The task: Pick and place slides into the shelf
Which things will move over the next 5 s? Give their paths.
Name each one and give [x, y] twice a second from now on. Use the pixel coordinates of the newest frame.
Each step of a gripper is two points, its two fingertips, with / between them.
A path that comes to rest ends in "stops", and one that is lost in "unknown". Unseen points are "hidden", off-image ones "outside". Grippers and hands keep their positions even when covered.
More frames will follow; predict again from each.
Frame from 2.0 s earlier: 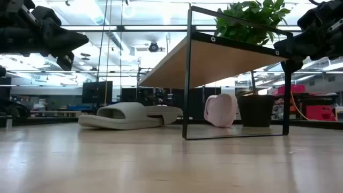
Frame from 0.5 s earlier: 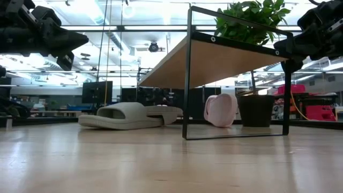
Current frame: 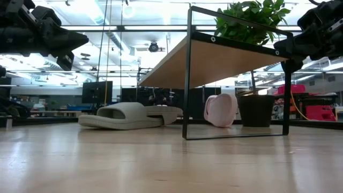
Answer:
robot's left gripper: [87, 40]/[86, 39] [87, 41]/[86, 38] [87, 40]/[86, 39] [87, 41]/[86, 39] [88, 28]/[88, 26] [90, 40]/[89, 39] [95, 26]/[95, 25] [124, 33]/[124, 32] [110, 85]/[105, 82] [94, 98]/[81, 96] [94, 113]/[78, 115]
robot's right gripper: [274, 40]/[273, 41] [274, 40]/[273, 41] [274, 40]/[273, 41] [274, 40]/[273, 41] [274, 31]/[273, 32] [285, 13]/[284, 14] [291, 3]/[290, 5] [287, 3]/[286, 5] [287, 3]/[286, 5] [285, 6]/[282, 14] [283, 9]/[280, 18]

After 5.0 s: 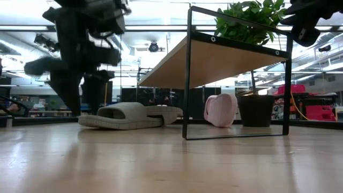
grey slide sandal: [121, 117] [121, 116] [120, 116] [101, 116] [86, 83] [80, 36] hidden hidden [191, 11] [191, 14] [192, 19]
grey slide sandal: [149, 114] [149, 114] [149, 114] [143, 114] [143, 113] [142, 114] stops
robot's left gripper: [94, 113]/[78, 115] [94, 126]/[81, 132] [91, 128]/[88, 130] [61, 115]/[60, 115] [42, 57]/[41, 56] outside outside outside outside outside outside
robot's right gripper: [283, 9]/[280, 18] [282, 10]/[279, 19] [282, 11]/[279, 20] [280, 13]/[277, 21] [280, 13]/[277, 21] [280, 12]/[278, 21] [282, 11]/[279, 20] [281, 11]/[279, 20] [279, 15]/[277, 24] [284, 11]/[280, 20] outside

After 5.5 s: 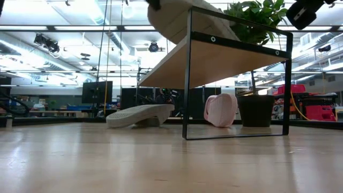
grey slide sandal: [193, 24] [194, 29] [202, 30] [203, 33] stops
robot's left gripper: [157, 8]/[156, 8] [151, 18]/[150, 19] [154, 23]/[153, 24] [151, 32]/[147, 33] [155, 34]/[141, 36] [129, 3]/[120, 3] [108, 12]/[111, 7] [111, 47]/[114, 40] [116, 76]/[120, 70] [115, 85]/[119, 79] [117, 87]/[119, 81]
robot's right gripper: outside outside outside outside/[287, 1] outside outside/[287, 1] outside/[280, 8] [279, 2]/[273, 11] [275, 10]/[271, 18] [276, 15]/[273, 21] [278, 14]/[276, 20]

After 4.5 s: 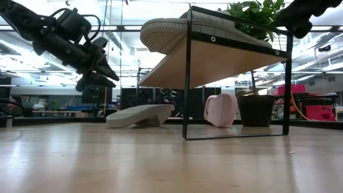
grey slide sandal: [141, 115] [141, 115] [141, 115] [141, 115] [141, 115] [142, 113] [122, 92] [96, 67] [71, 41] hidden hidden
robot's left gripper: [115, 85]/[119, 79] [117, 87]/[119, 81] [121, 109]/[127, 100] [126, 117]/[134, 105] [129, 121]/[136, 108] [133, 113]/[135, 109] [124, 114]/[126, 109] [86, 102]/[88, 97] [61, 34]/[62, 27] outside outside
robot's right gripper: [276, 15]/[273, 21] [278, 14]/[276, 20] [279, 13]/[277, 20] [279, 13]/[277, 20] [278, 13]/[276, 20] [277, 15]/[276, 20] [277, 15]/[276, 20] [278, 15]/[276, 20] [279, 13]/[277, 18] outside outside

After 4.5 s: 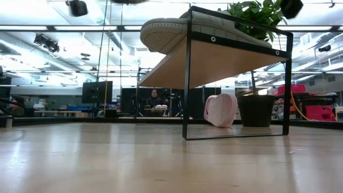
grey slide sandal: hidden hidden hidden hidden hidden hidden hidden hidden hidden [186, 5] [177, 26]
robot's right gripper: outside outside outside outside outside outside outside outside outside outside [170, 9]/[170, 8]

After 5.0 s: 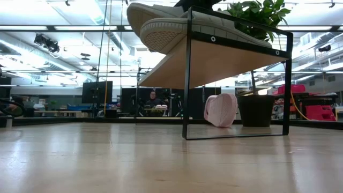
grey slide sandal: [177, 26] [178, 35] [180, 45] [178, 46] [179, 50] [179, 52] stops
robot's right gripper: [170, 9]/[170, 8] [172, 14]/[172, 13] [177, 31]/[176, 30] [176, 31]/[176, 31] [182, 35]/[180, 33] [185, 37]/[179, 30] [188, 42]/[181, 34] [196, 39]/[189, 32] [233, 7]/[228, 2] outside outside

